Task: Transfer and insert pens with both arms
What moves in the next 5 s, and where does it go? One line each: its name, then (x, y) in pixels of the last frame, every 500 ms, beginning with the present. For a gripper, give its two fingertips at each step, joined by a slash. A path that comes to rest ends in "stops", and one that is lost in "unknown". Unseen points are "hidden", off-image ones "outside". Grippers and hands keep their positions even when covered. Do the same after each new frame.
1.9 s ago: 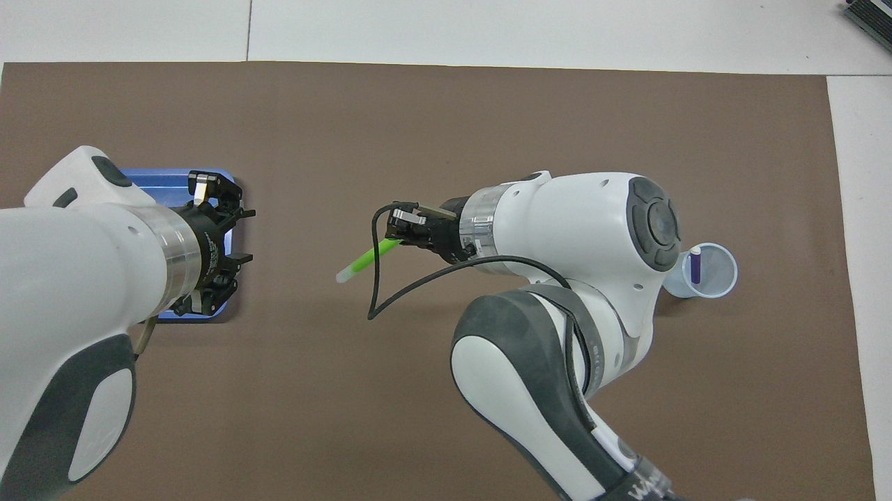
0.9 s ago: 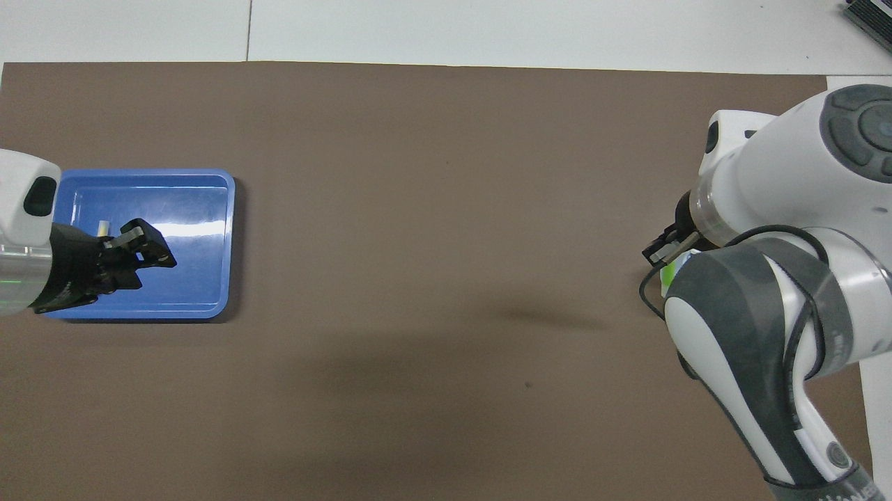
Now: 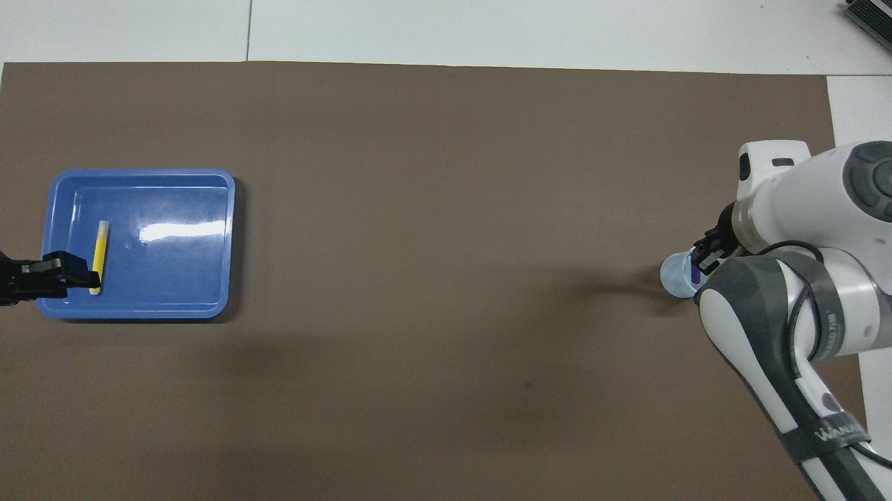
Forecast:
robot's left gripper: (91, 278)/(59, 288) (97, 260)/(68, 266) (99, 251)/(72, 255) (98, 244)/(71, 244) (97, 244)/(71, 243) (97, 244)/(71, 243) (102, 246)/(77, 245) (104, 246)/(83, 245) (98, 245)/(90, 245) (101, 236)/(92, 237) (99, 220)/(91, 223)
robot's right gripper: (709, 238)/(701, 246) (723, 229)/(694, 258) (697, 224)/(656, 263) (642, 241)/(595, 268) (597, 264)/(544, 274) (553, 279)/(499, 272) (534, 282)/(482, 267) (510, 285)/(459, 263) stops

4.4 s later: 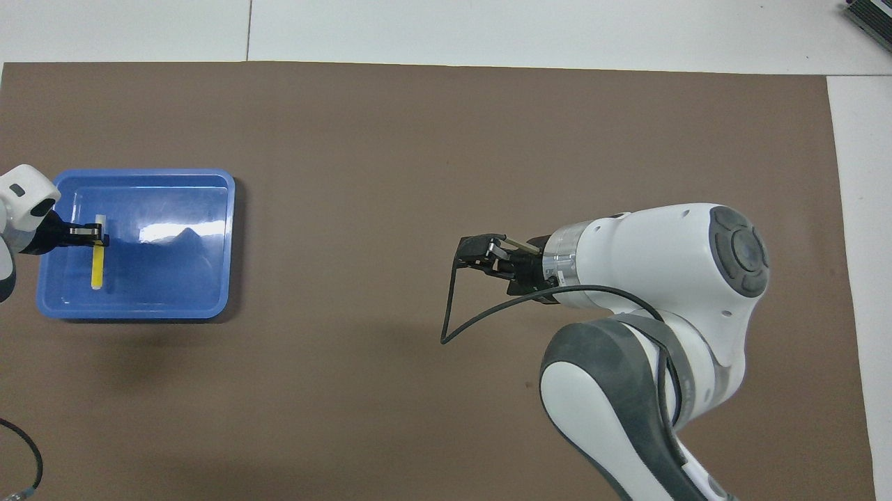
yellow pen: (99, 253) (100, 242) (104, 225) (134, 216) (188, 229) (224, 246) (250, 258) (257, 264) (257, 267) stops
robot's left gripper: (102, 239)/(93, 240) (100, 221)/(91, 224) (90, 204)/(83, 211) (106, 188)/(102, 199) (176, 219)/(173, 231) (216, 233)/(214, 245) (232, 245)/(229, 257) (237, 251)/(234, 263) stops
robot's right gripper: (507, 287)/(458, 262) (507, 287)/(458, 262) (507, 287)/(458, 262) (507, 287)/(458, 261) (494, 281)/(446, 251) (438, 272)/(394, 232) (372, 277)/(326, 233) (321, 299)/(274, 255) (316, 289)/(276, 252) (303, 286)/(270, 252) (293, 279)/(274, 260)

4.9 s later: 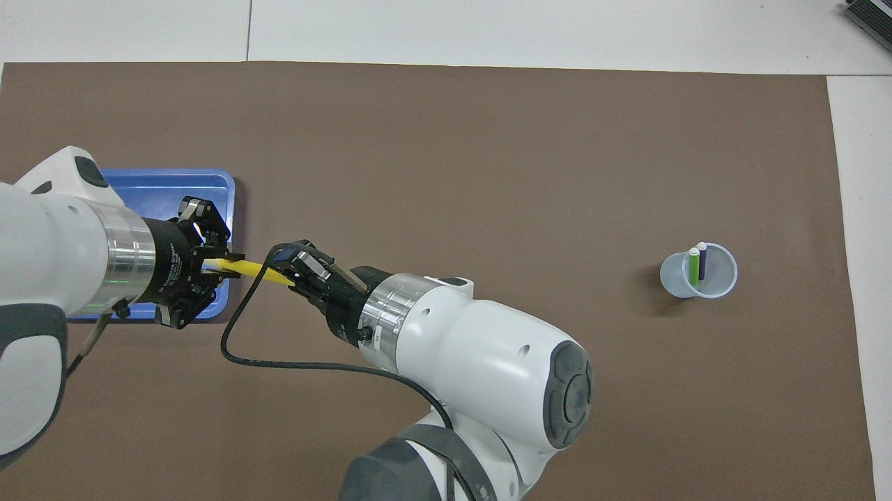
yellow pen: (252, 270) (251, 269) (251, 269) (251, 269) (262, 271) (299, 282) (402, 280) (532, 288) hidden hidden (691, 273)
robot's left gripper: (234, 256)/(231, 269) (233, 256)/(230, 269) (233, 256)/(230, 269) (233, 256)/(230, 271) (243, 253)/(236, 282) (242, 253)/(233, 283) (201, 281)/(177, 302) (120, 286)/(69, 308) (58, 285)/outside (32, 279)/outside (42, 266)/outside
robot's right gripper: (294, 280)/(274, 260) (290, 274)/(279, 263) (290, 274)/(279, 263) (290, 273)/(279, 262) (288, 272)/(279, 262) (317, 279)/(306, 272) (418, 270)/(406, 268) (581, 271)/(570, 277) (727, 257)/(719, 266) (723, 251)/(715, 260) (733, 245)/(709, 273)

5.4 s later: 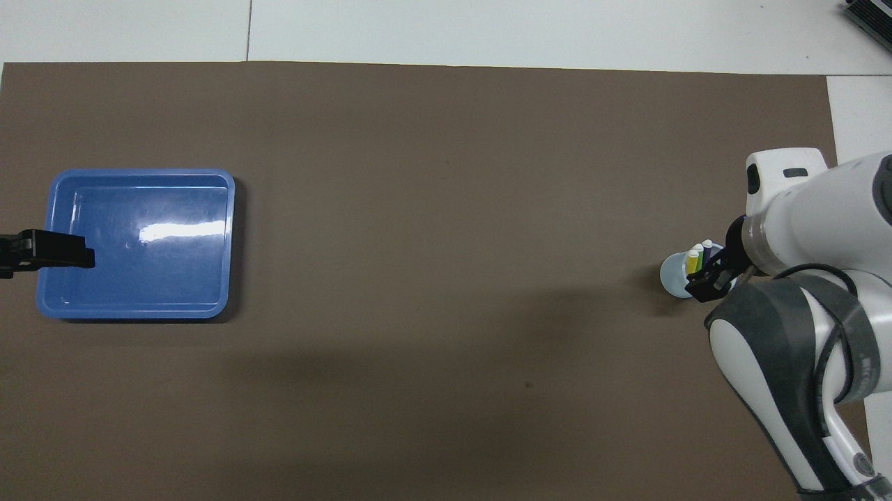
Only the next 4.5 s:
robot's left gripper: (84, 257)/(7, 268) (89, 224)/(12, 233) (75, 216)/outside (76, 214)/outside (86, 212)/(7, 220) stops
robot's right gripper: (734, 232)/(693, 279) (720, 231)/(676, 276) (761, 235)/(702, 269) (772, 220)/(706, 244) (786, 237)/(718, 259) (781, 234)/(715, 255) (782, 230)/(715, 251) (795, 229)/(728, 248) (823, 224)/(753, 241) (856, 226)/(783, 239)

